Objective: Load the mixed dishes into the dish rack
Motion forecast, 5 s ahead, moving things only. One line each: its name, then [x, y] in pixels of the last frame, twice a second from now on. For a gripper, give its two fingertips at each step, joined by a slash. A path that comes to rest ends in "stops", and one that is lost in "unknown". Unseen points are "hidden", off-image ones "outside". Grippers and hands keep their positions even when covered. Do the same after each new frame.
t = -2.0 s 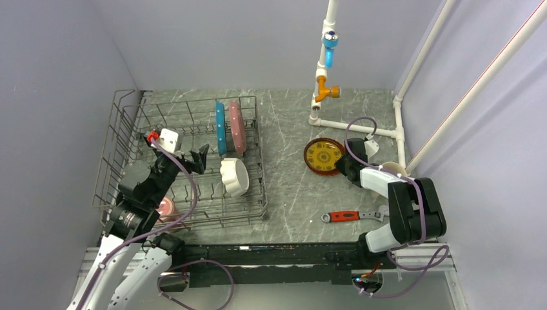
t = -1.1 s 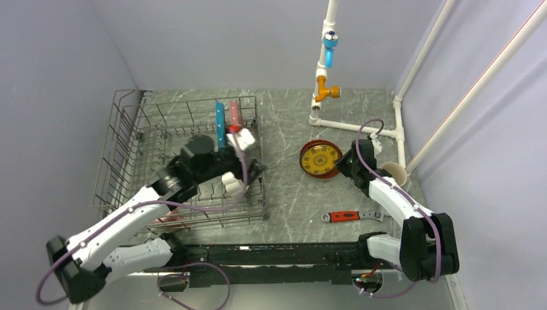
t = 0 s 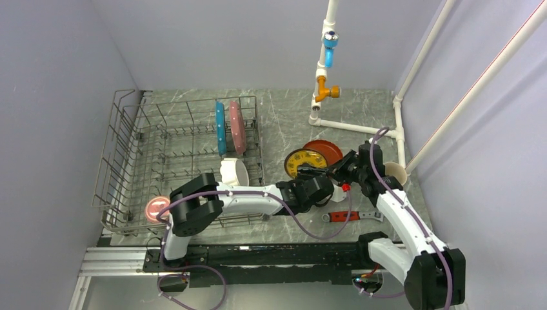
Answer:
yellow patterned plate: [306, 164] [289, 140] [273, 115] [194, 96] [185, 116] [195, 125] [199, 132] [201, 134] [203, 134] [206, 129] [208, 131]
robot's left gripper: [306, 164]/[306, 176] [303, 168]/[303, 169] [289, 139]/[290, 141] [192, 97]/[193, 96] [188, 117]/[189, 117] [199, 126]/[200, 126] [202, 132]/[203, 132] [206, 135]/[208, 134] [207, 137]/[209, 136] [211, 127]/[213, 126] [212, 131]/[214, 130]
robot's right gripper: [325, 169]/[326, 170] [319, 161]/[327, 169] [330, 139]/[345, 141] [320, 146]/[336, 151] [314, 147]/[329, 155] [312, 148]/[327, 156] [312, 147]/[326, 155] [311, 149]/[326, 157] stops

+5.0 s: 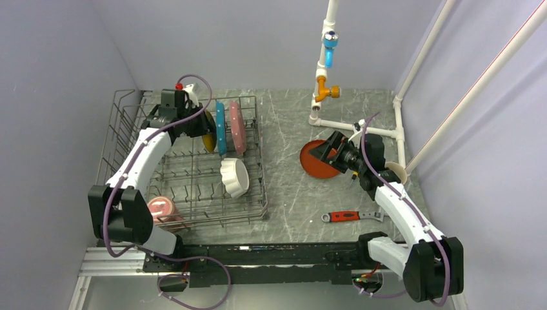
red plate: [321, 158] [321, 158] [321, 158] [321, 158] [321, 158] [321, 158] [321, 158] [321, 158] [318, 159] [311, 159] [305, 157]
robot's left gripper: [212, 131]/[213, 130] [206, 123]/[208, 122] [208, 129]/[210, 129] [208, 134]/[210, 134] [201, 136]/[216, 132] [192, 130]/[211, 127] [190, 122]/[211, 123] [195, 121]/[217, 124] [201, 122]/[223, 128] [230, 131]/[248, 147] [285, 170]/[290, 194]
robot's right gripper: [309, 151]/[324, 159] [309, 151]/[323, 160] [309, 151]/[324, 159] [310, 150]/[325, 158] [312, 151]/[327, 158] [313, 158]/[330, 166] [327, 168]/[344, 179] [330, 173]/[339, 180] [334, 171]/[335, 172] [328, 162]/[329, 162] [324, 168]/[325, 168]

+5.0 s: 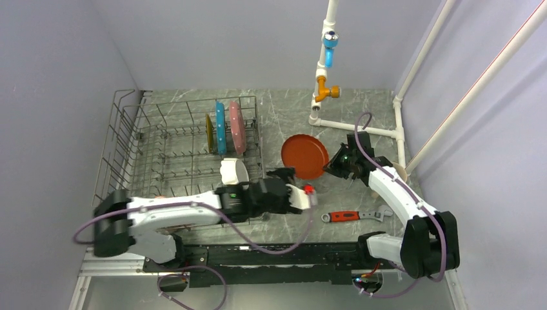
red plate: [305, 157] [307, 155] [307, 152] [297, 141] [238, 107] [179, 94] [183, 127] [184, 132] [188, 135] [190, 134] [191, 132]
robot's left gripper: [285, 170]/[289, 194] [301, 166]/[298, 184] [301, 166]/[301, 167] [298, 157]/[298, 158] [233, 107]/[235, 108] [178, 102]/[180, 102] [185, 129]/[186, 129] [186, 133]/[188, 133] [188, 135]/[190, 135] [186, 137]/[195, 134] [184, 135]/[197, 134]
robot's right gripper: [324, 168]/[325, 168] [326, 168]/[327, 168] [324, 162]/[326, 163] [315, 153]/[333, 160] [347, 142]/[362, 151] [318, 145]/[334, 151] [309, 148]/[325, 153] [307, 146]/[322, 151] [306, 146]/[320, 151] [305, 147]/[320, 152] [309, 153]/[325, 158]

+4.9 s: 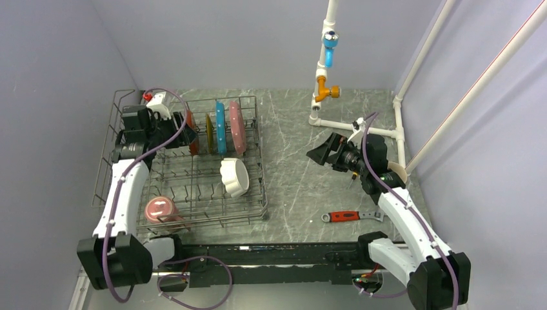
tall cream patterned mug: [389, 179] [389, 179] [389, 179] [380, 183] [375, 183] [341, 170] [310, 159] [301, 154] [288, 159] stops
robot's left gripper: [185, 136]/[197, 134] [184, 129]/[201, 131] [188, 129]/[206, 133] [191, 130]/[207, 133] [192, 131]/[209, 134] [193, 132]/[209, 135] [199, 132]/[214, 136] [246, 145]/[252, 152] [254, 148]/[265, 162] [254, 153]/[265, 152] [263, 160]/[269, 152]
robot's right gripper: [308, 153]/[324, 158] [351, 147]/[374, 162] [372, 163]/[391, 177] [373, 169]/[385, 177] [375, 172]/[378, 175] [354, 155]/[357, 157] [308, 144]/[309, 146] [304, 141]/[304, 143] [293, 144]/[292, 147] stops

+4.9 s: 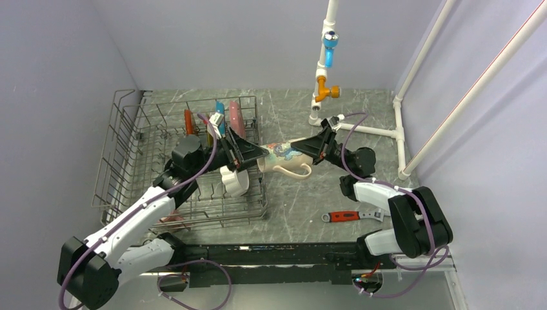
tall cream patterned mug: [285, 158] [283, 158] [280, 160] [276, 163] [261, 164] [238, 164] [211, 178] [197, 190] [194, 194] [194, 197] [196, 199]
robot's left gripper: [262, 160]/[268, 152] [267, 165]/[272, 155] [267, 166]/[272, 158] [265, 166]/[270, 158] [248, 173]/[256, 161] [223, 167]/[235, 154] [195, 186]/[212, 170] [181, 199]/[201, 182] [181, 200]/[199, 180] [181, 206]/[197, 186] [185, 209]/[201, 189]
robot's right gripper: [290, 144]/[289, 145] [288, 145]/[287, 147] [284, 149]/[283, 150] [283, 147]/[281, 149] [279, 147]/[276, 154] [274, 150]/[282, 159] [277, 155]/[288, 163] [277, 156]/[288, 164] [278, 158]/[288, 167] stops

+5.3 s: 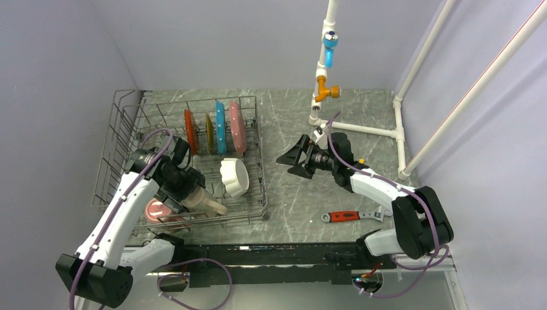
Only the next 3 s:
robot's left gripper: [189, 208]/[203, 189] [189, 211]/[203, 192] [186, 211]/[204, 191] [180, 197]/[200, 175] [177, 145]/[200, 140] [124, 132]/[158, 145] [87, 145]/[128, 158]
robot's right gripper: [277, 160]/[288, 170] [278, 160]/[288, 170] [278, 161]/[290, 171] [291, 156]/[308, 160] [319, 144]/[343, 143] [380, 139]/[410, 140] [416, 134]/[444, 146]

